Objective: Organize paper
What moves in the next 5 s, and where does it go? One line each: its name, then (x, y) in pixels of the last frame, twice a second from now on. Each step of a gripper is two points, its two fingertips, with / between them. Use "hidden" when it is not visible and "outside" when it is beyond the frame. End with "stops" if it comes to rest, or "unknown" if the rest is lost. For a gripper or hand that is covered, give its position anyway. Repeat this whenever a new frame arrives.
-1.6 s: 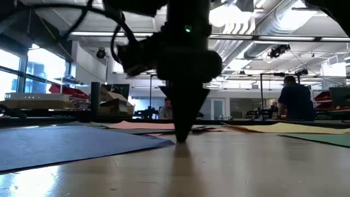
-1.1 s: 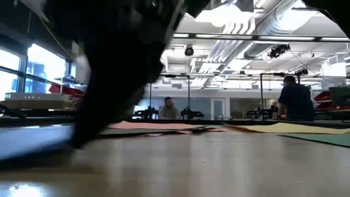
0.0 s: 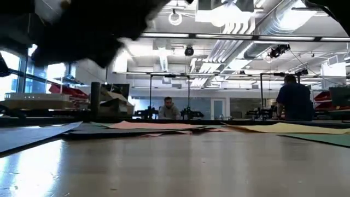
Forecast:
blue paper sheet: (23, 135) (24, 134) (25, 134) (25, 134) (26, 134) (35, 137) (38, 138) (41, 140) (42, 141) stops
blue paper sheet: (90, 130) (90, 130) (90, 130) (90, 130) (85, 132) (62, 137) (57, 140) (51, 142) (49, 143) (48, 144) (46, 144)
salmon red paper sheet: (153, 126) (153, 126) (153, 126) (153, 126) (154, 126) (157, 125) (158, 125) stops
light green paper sheet: (156, 126) (156, 126) (156, 126) (156, 126) (157, 126) (160, 126) (161, 126) stops
right gripper: (34, 60)/(39, 64) (102, 47)/(100, 46) (152, 50)/(146, 45) (133, 109)/(128, 106) (116, 135)/(112, 132) (127, 133)/(124, 131) (134, 136)/(129, 133) (140, 139)/(135, 136) (139, 139)/(133, 135) (135, 137)/(129, 134) (131, 136)/(126, 133)

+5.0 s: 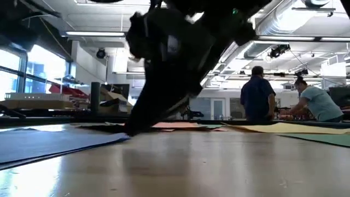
right gripper: (131, 136)/(126, 133) (120, 140)/(115, 136) (109, 144)/(104, 140) (98, 147)/(93, 143) (90, 147)/(84, 141) (93, 142)/(88, 137) (106, 133)/(101, 128) (106, 135)/(101, 130) (106, 137)/(101, 133) (106, 138)/(102, 135) (84, 144)/(79, 139)

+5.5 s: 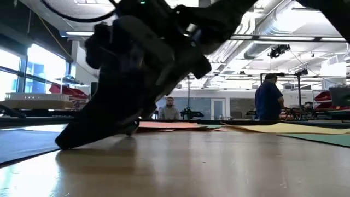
blue paper sheet: (38, 141) (38, 141) (38, 141) (38, 141) (38, 141) (39, 141) (41, 142) (43, 142) (43, 142) (43, 140) (44, 138)
right gripper: (62, 149)/(57, 143) (79, 137)/(75, 133) (97, 126)/(93, 123) (99, 127)/(95, 124) (103, 129)/(99, 127) (109, 130)/(104, 128) (116, 132)/(112, 130) (123, 134)/(119, 131) (134, 137)/(130, 135) (136, 139)/(132, 136) (132, 139)/(128, 136)

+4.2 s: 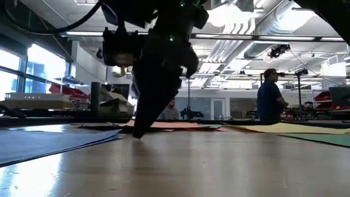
blue paper sheet: (43, 142) (44, 139) (45, 137) (46, 134) (45, 139) (45, 144) (39, 141) (32, 136) (26, 135) stops
blue paper sheet: (44, 143) (44, 141) (45, 139) (46, 137) (45, 141) (45, 145) (39, 142) (32, 137) (26, 136) stops
right gripper: (138, 138)/(134, 136) (134, 139)/(130, 136) (131, 139)/(126, 136) (127, 139)/(122, 136) (168, 129)/(164, 127) (209, 120)/(205, 117) (222, 109)/(218, 106) (227, 97)/(224, 95) (197, 108)/(194, 105) (191, 130)/(188, 118) (196, 126)/(192, 119)

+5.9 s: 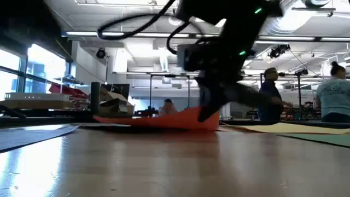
blue paper sheet: (26, 135) (26, 135) (26, 135) (26, 135) (26, 135) (30, 136) (30, 137) (32, 138) (35, 138) stops
blue paper sheet: (26, 136) (26, 136) hidden (26, 136) (26, 136) (30, 137) (30, 138) (32, 139) (35, 139) stops
salmon red paper sheet: (167, 120) (202, 147) (197, 134) (178, 161) (178, 161) (174, 162) stops
left gripper: outside outside (104, 13)/(110, 8) (112, 63)/(119, 56) (23, 105)/(32, 103) outside outside outside outside outside outside
right gripper: (201, 121)/(200, 118) (348, 118)/(346, 112) outside outside (231, 148)/(221, 141) (234, 150)/(221, 143) (214, 119)/(206, 114) (200, 94)/(196, 90) (213, 97)/(209, 94) (222, 99)/(219, 96) (219, 96)/(216, 93)

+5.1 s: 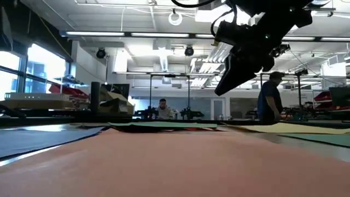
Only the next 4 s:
right gripper: (219, 96)/(215, 92) (222, 117)/(215, 108) (219, 126)/(210, 115) (212, 126)/(206, 116) (205, 125)/(203, 117) (199, 124)/(199, 118) (201, 123)/(201, 117) (209, 123)/(206, 116) (217, 123)/(212, 114)

